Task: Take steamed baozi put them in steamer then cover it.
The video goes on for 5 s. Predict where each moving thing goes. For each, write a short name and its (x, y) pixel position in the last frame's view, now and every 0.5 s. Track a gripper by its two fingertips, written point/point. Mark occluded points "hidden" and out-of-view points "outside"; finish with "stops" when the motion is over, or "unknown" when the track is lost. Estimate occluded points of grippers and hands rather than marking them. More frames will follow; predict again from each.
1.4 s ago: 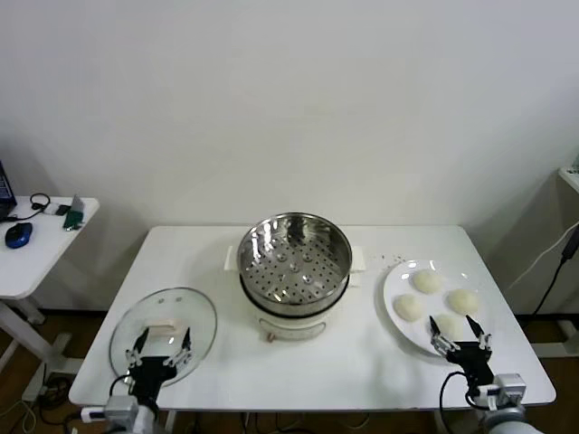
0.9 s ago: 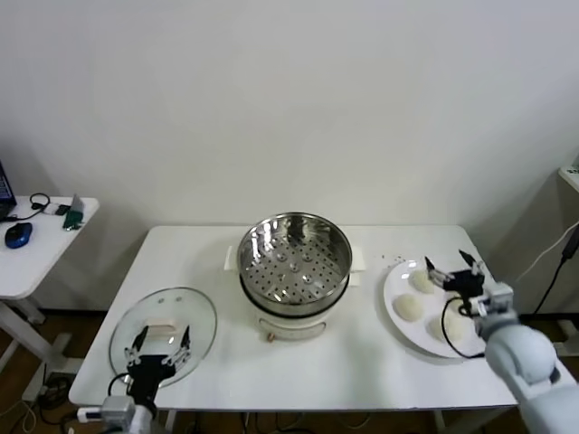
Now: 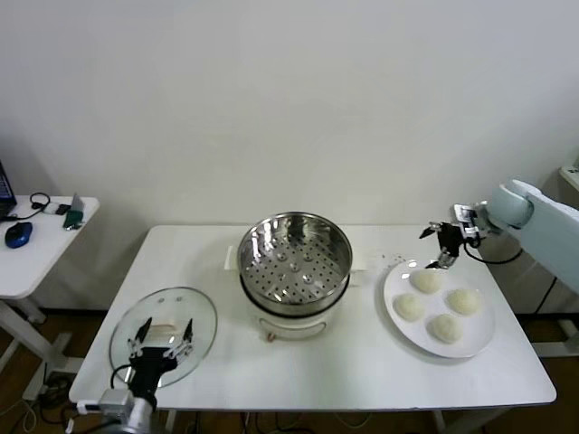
white baozi: (426, 281) (426, 281) (425, 281) (425, 280) (422, 277) (372, 247) (323, 217) (291, 221) (290, 236) (291, 242) (291, 243)
robot's right gripper: (424, 242)/(432, 271) (430, 255)/(440, 281) (425, 265)/(434, 291) (426, 269)/(432, 290) (424, 264)/(429, 280) (389, 191)/(399, 207) (304, 191)/(325, 201) (281, 219)/(301, 225) (285, 232)/(304, 237) (284, 233)/(313, 242) (308, 204)/(338, 222)

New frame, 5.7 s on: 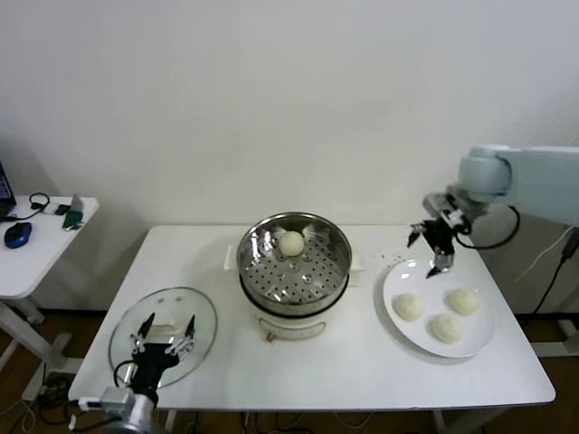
white baozi: (409, 307) (409, 307) (408, 307) (406, 305) (410, 291) (368, 225) (297, 240) (270, 259) (265, 265) stops
robot's left gripper: (153, 314)/(192, 315) (151, 317)/(190, 318) (148, 321)/(187, 322) (148, 321)/(187, 322) (149, 320)/(188, 321) (148, 315)/(188, 316) (144, 309)/(184, 310) (140, 308)/(181, 309) (139, 309)/(180, 310) (142, 307)/(183, 308) (147, 306)/(187, 307)
robot's right gripper: (418, 259)/(433, 291) (416, 284)/(426, 315) (408, 290)/(416, 320) (408, 294)/(413, 317) (408, 272)/(414, 294) (351, 210)/(357, 235) (282, 234)/(291, 258) (266, 252)/(275, 275) (263, 247)/(275, 276) (343, 218)/(358, 248) (439, 266)/(452, 298)

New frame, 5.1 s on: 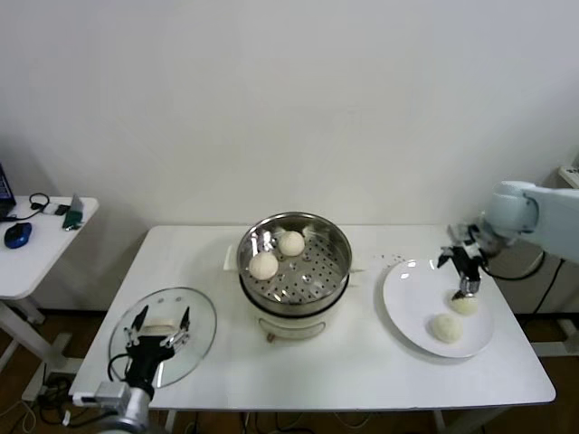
white baozi: (446, 328) (444, 326) (443, 325) (441, 323) (389, 304) (336, 285) (293, 273) (289, 287) stops
robot's left gripper: (147, 306)/(187, 307) (145, 311)/(186, 312) (145, 312)/(186, 313) (146, 312)/(187, 313) (146, 313)/(187, 315) (142, 309)/(183, 311) (137, 310)/(179, 312) (135, 312)/(177, 313) (136, 312)/(178, 313) (140, 309)/(181, 311) (146, 306)/(187, 308)
robot's right gripper: (443, 277)/(456, 309) (445, 306)/(457, 338) (445, 314)/(455, 344) (437, 307)/(447, 333) (390, 231)/(408, 254) (304, 233)/(332, 246) (281, 272)/(309, 279) (275, 281)/(306, 288) (293, 247)/(327, 259) (398, 212)/(424, 238) (459, 252)/(477, 281)

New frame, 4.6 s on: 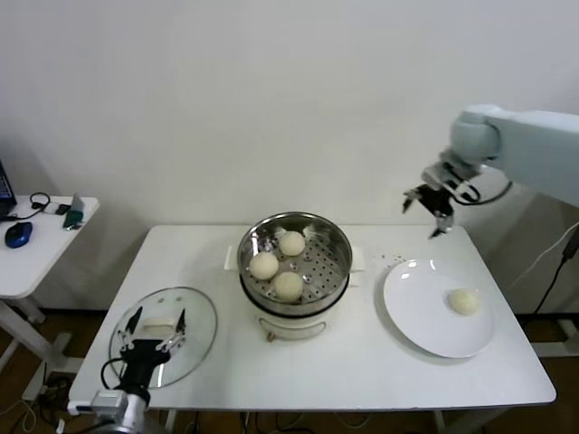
white baozi: (463, 301) (463, 301) (463, 301) (463, 301) (464, 297) (438, 257) (402, 222) (352, 240) (314, 256) (315, 261) (315, 262)
robot's right gripper: (419, 220)/(443, 247) (462, 260)/(479, 289) (461, 280)/(475, 309) (458, 287)/(471, 315) (460, 286)/(472, 310) (448, 254)/(460, 277) (379, 206)/(392, 232) (322, 230)/(335, 255) (312, 247)/(325, 271) (309, 248)/(325, 276) (306, 222)/(317, 253)

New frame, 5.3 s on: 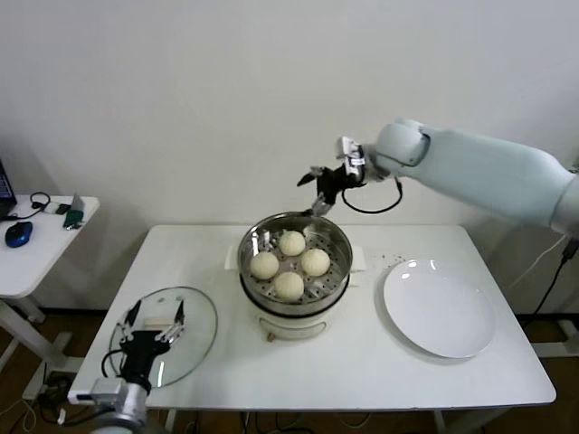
robot's left gripper: (139, 301)/(180, 301) (139, 289)/(181, 291) (132, 290)/(175, 294) (122, 286)/(167, 293) (107, 295)/(145, 309) (138, 310)/(157, 328) (149, 318)/(161, 337) (148, 308)/(158, 328) (151, 305)/(160, 323) (158, 310)/(162, 318) (160, 310)/(161, 311)
robot's right gripper: (301, 177)/(298, 210) (373, 156)/(350, 181) (442, 212)/(411, 225) (463, 299)/(429, 305) (466, 333)/(429, 335) (465, 344)/(428, 344) (466, 351)/(429, 351) (467, 357)/(428, 358) (466, 358)/(428, 358) (463, 360)/(426, 360) (460, 360)/(422, 361)

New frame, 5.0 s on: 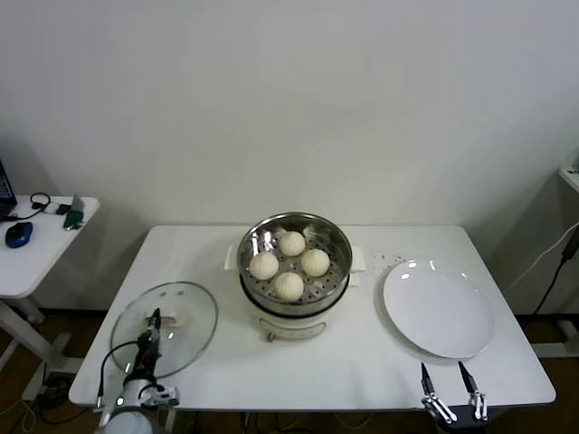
glass lid with cream handle: (164, 330) (163, 317) (155, 294) (166, 268) (213, 250) (271, 243) (303, 250) (299, 258) stops
robot's left gripper: (160, 310)/(161, 311) (158, 297)/(159, 299) (144, 271)/(146, 273) (145, 242)/(147, 244) (202, 222)/(203, 224) (272, 214)/(272, 216) (299, 221)/(300, 223) (295, 230)/(295, 232) (289, 231)/(289, 233) (286, 232)/(286, 234) (289, 230)/(291, 244)
robot's right gripper: (460, 360)/(422, 361) (458, 357)/(421, 358) (458, 355)/(420, 357) (454, 349)/(416, 351) (449, 344)/(411, 346) (449, 340)/(411, 342) (453, 343)/(414, 344) stops

